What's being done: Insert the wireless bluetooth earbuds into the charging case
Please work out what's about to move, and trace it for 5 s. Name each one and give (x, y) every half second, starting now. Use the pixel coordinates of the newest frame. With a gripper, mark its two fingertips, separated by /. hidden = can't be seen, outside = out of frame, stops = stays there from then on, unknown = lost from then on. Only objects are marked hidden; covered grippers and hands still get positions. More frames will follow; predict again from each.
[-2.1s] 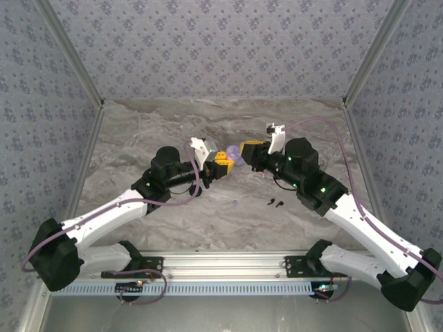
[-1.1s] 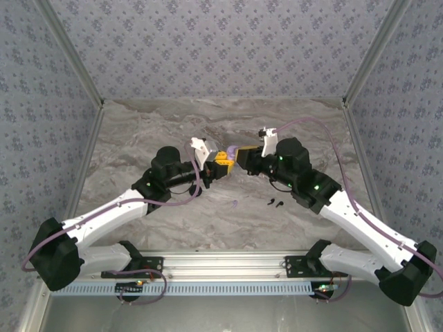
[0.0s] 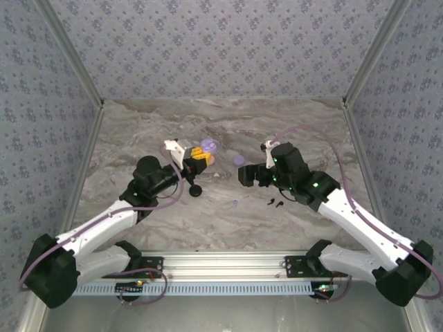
purple charging case: (208, 147) (203, 145) (202, 145) (202, 145) (202, 146) (206, 147) (221, 149) (233, 149) stops
purple earbud: (235, 203) hidden hidden hidden hidden hidden hidden (234, 142) (233, 145) (232, 147) (232, 149)
robot's left gripper: (207, 151)/(209, 154) (201, 150)/(204, 152) (201, 151)/(203, 153) (201, 151)/(203, 153) (201, 151)/(203, 153) (204, 153)/(207, 155) (222, 153)/(224, 155) (233, 153)/(234, 156) stops
robot's right gripper: (241, 171)/(265, 167) (239, 196)/(255, 194) (231, 200)/(241, 199) (230, 202)/(237, 200) (232, 202)/(236, 201) (235, 188)/(238, 187) (241, 147)/(245, 145) (235, 140)/(239, 137) (235, 144)/(238, 140) (235, 145)/(239, 141) (235, 148)/(238, 145)

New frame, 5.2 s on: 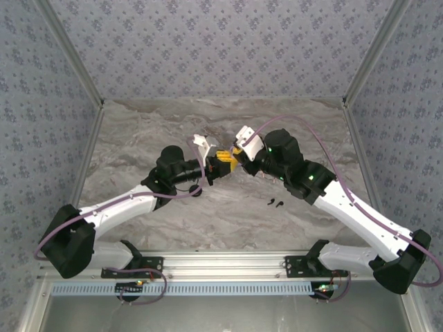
purple charging case: (234, 152) (235, 153) hidden (239, 150) (241, 150) stops
robot's right gripper: (234, 149)/(238, 146) (233, 154)/(237, 148) (233, 150)/(240, 140) (246, 139)/(262, 124) (249, 138)/(268, 129) (248, 140)/(267, 134) (241, 145)/(260, 140) (239, 146)/(258, 140) (240, 147)/(260, 141) stops

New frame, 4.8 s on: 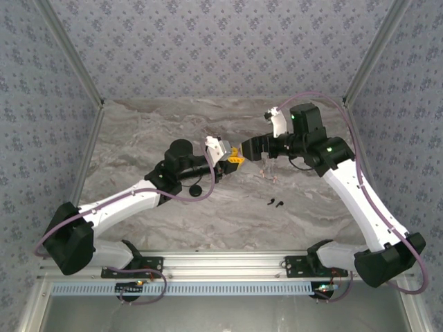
robot's left gripper: (242, 155)/(243, 158) (242, 155)/(243, 158) (242, 154)/(243, 157) (241, 153)/(243, 156) (242, 153)/(243, 156) (242, 152)/(243, 155) (242, 152)/(243, 155) (243, 154)/(245, 157) (244, 155)/(246, 158) (245, 155)/(246, 158) (233, 150)/(235, 153)
robot's right gripper: (242, 147)/(262, 141) (243, 146)/(263, 140) (244, 149)/(265, 144) (247, 148)/(264, 143) (245, 150)/(256, 145) (241, 151)/(250, 146) (239, 152)/(248, 147) (251, 148)/(268, 139) (237, 153)/(246, 144) (242, 160)/(251, 147) (272, 145)/(294, 140)

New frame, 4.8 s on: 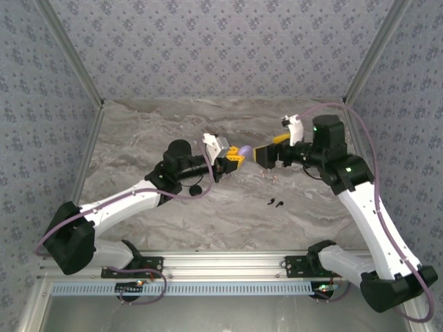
purple charging case: (245, 152) (236, 165) (237, 177) stops
black charging case: (195, 190) (195, 190) (195, 190) (195, 190) (195, 190) (195, 190) (195, 190) (195, 190) (199, 182) (224, 158) (227, 158)
robot's left gripper: (241, 153)/(243, 156) (233, 168)/(235, 169) (235, 178)/(238, 179) (226, 175)/(236, 178) (186, 142)/(200, 142) (139, 163)/(155, 153) (128, 175)/(144, 163) (128, 177)/(144, 164) (134, 172)/(149, 162) (173, 153)/(185, 151) (214, 154)/(222, 154)
robot's right gripper: (254, 151)/(273, 141) (276, 145)/(298, 146) (279, 145)/(301, 146) (277, 147)/(299, 148) (237, 179)/(253, 160) (209, 188)/(204, 164) (199, 193)/(191, 178) (199, 197)/(193, 187) (203, 186)/(200, 176) (224, 164)/(226, 153) (228, 164)/(231, 153)

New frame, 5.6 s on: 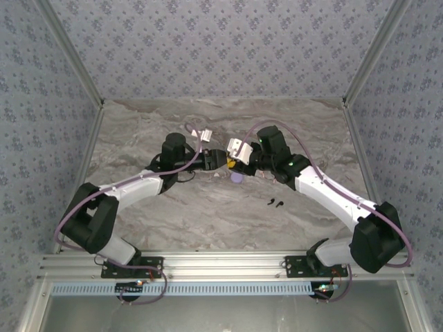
robot's right gripper: (229, 162)/(232, 151) (230, 163)/(236, 148) (247, 161)/(260, 141) (244, 159)/(254, 142) (238, 157)/(246, 141) (236, 151)/(245, 135) (236, 151)/(244, 135) (257, 147)/(278, 133) (276, 184)/(292, 190) (280, 196)/(291, 201) (277, 199)/(286, 202)

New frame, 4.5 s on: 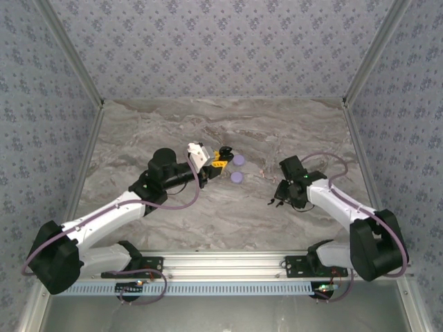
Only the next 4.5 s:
black earbud: (280, 204) (280, 204) (280, 204) hidden hidden hidden hidden hidden hidden (233, 156)
robot's right gripper: (280, 195)/(292, 200) (277, 199)/(286, 202) (278, 202)/(285, 204) (281, 202)/(285, 203) (278, 172)/(282, 173) (252, 145)/(255, 145) (240, 149)/(244, 149) (237, 151)/(241, 151) (235, 154)/(241, 154) (237, 154)/(261, 150)

